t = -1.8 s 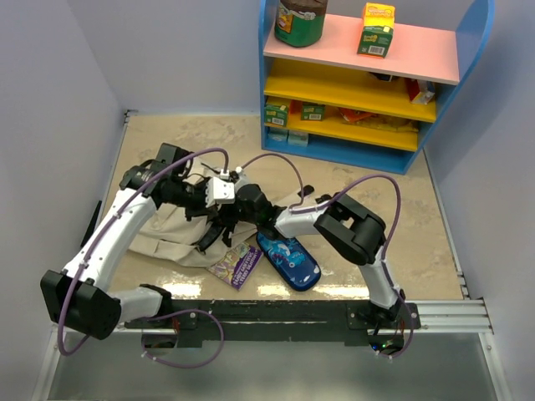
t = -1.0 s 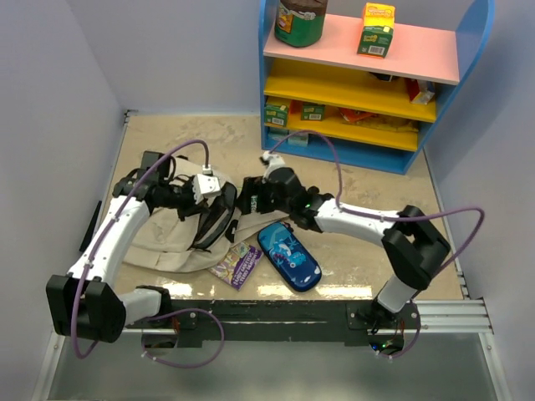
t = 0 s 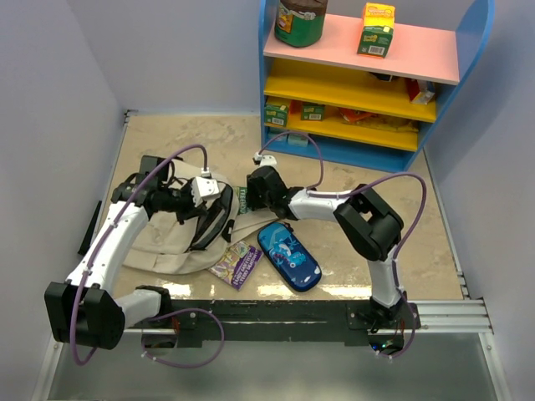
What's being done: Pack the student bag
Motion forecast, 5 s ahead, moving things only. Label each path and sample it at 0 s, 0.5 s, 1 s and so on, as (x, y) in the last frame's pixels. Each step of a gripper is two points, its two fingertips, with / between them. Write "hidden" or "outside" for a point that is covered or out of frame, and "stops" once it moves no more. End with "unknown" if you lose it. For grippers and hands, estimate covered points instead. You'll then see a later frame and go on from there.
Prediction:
beige backpack: (170, 221) (168, 222) (167, 222) (157, 222) (143, 217) stops
black book: hidden hidden hidden (184, 217) (166, 216) (166, 216) (167, 216) (167, 216) (165, 219) stops
robot's left gripper: (208, 211)/(208, 212) (207, 213)/(207, 213) (205, 212)/(205, 213) (167, 203)/(168, 203) (161, 198)/(161, 198) (165, 199)/(165, 199) (167, 199)/(167, 199) (168, 202)/(169, 202) (169, 204)/(169, 204) stops
robot's right gripper: (247, 199)/(256, 198) (268, 195)/(268, 195) (260, 191)/(269, 189) (231, 203)/(240, 199) (201, 203)/(213, 196) (210, 201)/(220, 197) (228, 199)/(242, 197) (219, 217)/(233, 208) (218, 228)/(230, 219) (218, 225)/(230, 213) (219, 220)/(227, 211)

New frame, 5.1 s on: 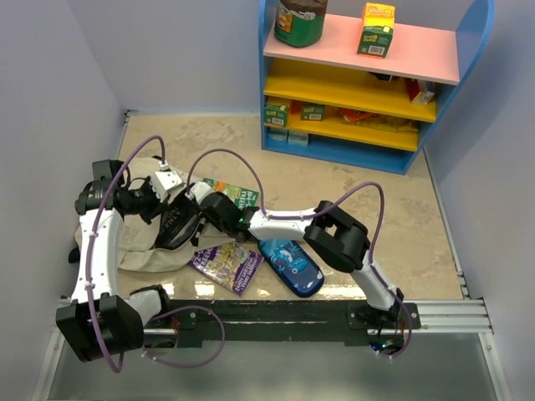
green book: (229, 198) (228, 196) (227, 193) (228, 188) (212, 211) (212, 233) (200, 230) (200, 229) (195, 225) (185, 219) (179, 216)
robot's left gripper: (169, 206)/(169, 207) (171, 207)/(171, 208) (172, 206)/(172, 206) (173, 204)/(174, 205) (172, 196)/(172, 197) (173, 196)/(173, 197) (176, 206)/(176, 206) stops
robot's right gripper: (218, 216)/(221, 213) (234, 212)/(234, 211) (241, 190)/(242, 190) (242, 171)/(242, 171) (220, 194)/(221, 194) (213, 226)/(213, 225) (187, 230)/(187, 230) (195, 227)/(207, 215) (237, 230)/(237, 230) (201, 217)/(201, 217) (205, 224)/(205, 224)

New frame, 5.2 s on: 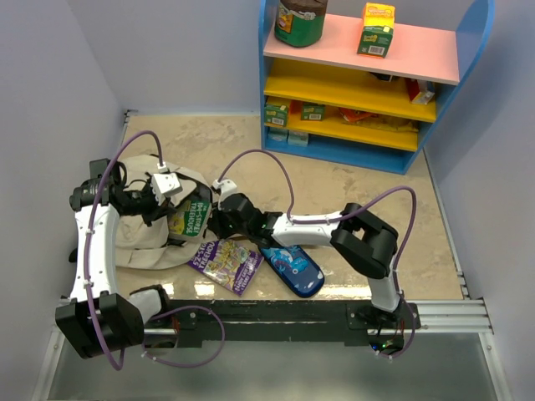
green book: (181, 216) (172, 215) (171, 214) (171, 214) (168, 214) (166, 215) (166, 215) (166, 215) (166, 215) (166, 216) hidden
purple book: (226, 265) (226, 265) (226, 265) (226, 265) (214, 269) (220, 269) (233, 258) (226, 216) (213, 209) (200, 211) (193, 224)
robot's right gripper: (210, 226)/(210, 226) (194, 223)/(194, 223) (210, 232)/(223, 225) (227, 246)/(240, 238) (220, 255)/(229, 248) (229, 259)/(229, 259) (243, 232)/(243, 232) (232, 202)/(233, 202) (219, 190)/(219, 190) (206, 190)/(206, 190) (196, 204)/(202, 204)

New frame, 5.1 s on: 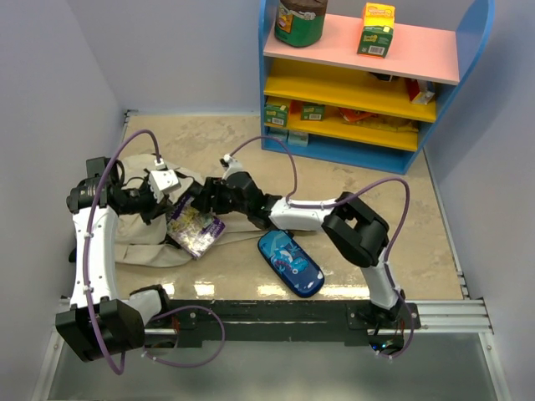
purple book: (192, 226) (196, 226) (186, 221) (177, 215) (183, 213) (184, 212) (182, 215) (179, 217) (177, 217) (175, 216) (171, 214)
robot's left gripper: (175, 206)/(176, 207) (175, 206)/(176, 207) (176, 207)/(176, 208) (176, 208)/(176, 208) (176, 209)/(176, 209) (177, 210)/(177, 211) (177, 212)/(177, 212) (178, 215)/(178, 216) stops
robot's right gripper: (193, 204)/(207, 202) (220, 221)/(234, 216) (223, 246)/(227, 245) (194, 220)/(198, 218) (210, 219)/(214, 217) (213, 194)/(213, 194) (201, 197)/(201, 197) (185, 197)/(185, 196) (227, 187)/(227, 187) (209, 224)/(209, 224) (191, 208)/(191, 208)

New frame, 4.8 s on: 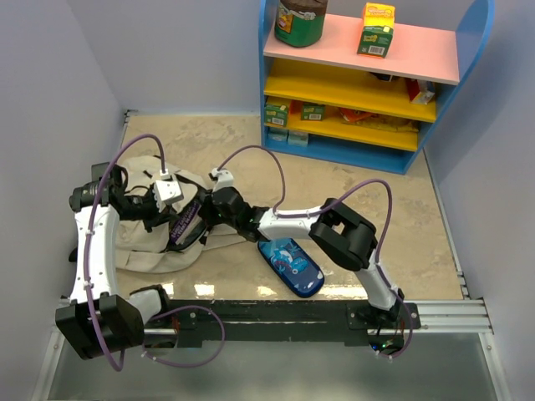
blue pencil case: (291, 263) (291, 263) (291, 263) (290, 264) (286, 266) (269, 267) (253, 263) (226, 220) (212, 223) (195, 218) (185, 212)
robot's right gripper: (199, 212)/(199, 212) (204, 215)/(210, 214) (258, 227)/(284, 224) (271, 242)/(299, 241) (276, 257)/(300, 256) (260, 258)/(276, 256) (260, 256)/(263, 255) (230, 205)/(234, 204) (216, 214)/(220, 213) (202, 208)/(205, 207) (170, 194)/(183, 192)

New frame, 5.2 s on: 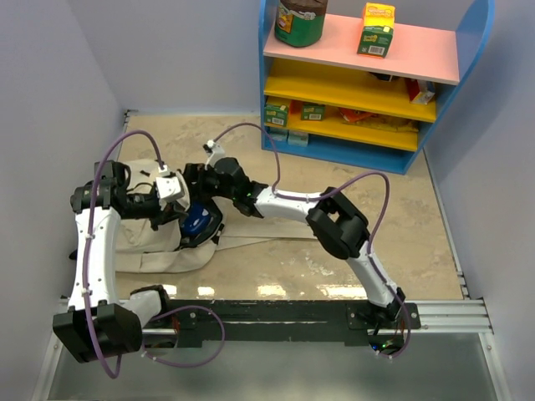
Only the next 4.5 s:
robot's left gripper: (189, 213)/(189, 213) (190, 215)/(190, 215) (190, 215)/(190, 216) (190, 216)/(190, 216) (190, 216)/(190, 216) (190, 216)/(190, 217) (191, 219)/(191, 220) (194, 218)/(196, 229) (184, 213)/(187, 226) (182, 213)/(185, 226)
robot's right gripper: (170, 190)/(190, 187) (214, 198)/(220, 197) (206, 221)/(206, 220) (188, 207)/(188, 207) (213, 221)/(213, 221) (193, 212)/(193, 212) (207, 216)/(209, 215) (216, 219)/(219, 218) (203, 245)/(211, 234) (191, 259)/(195, 236)

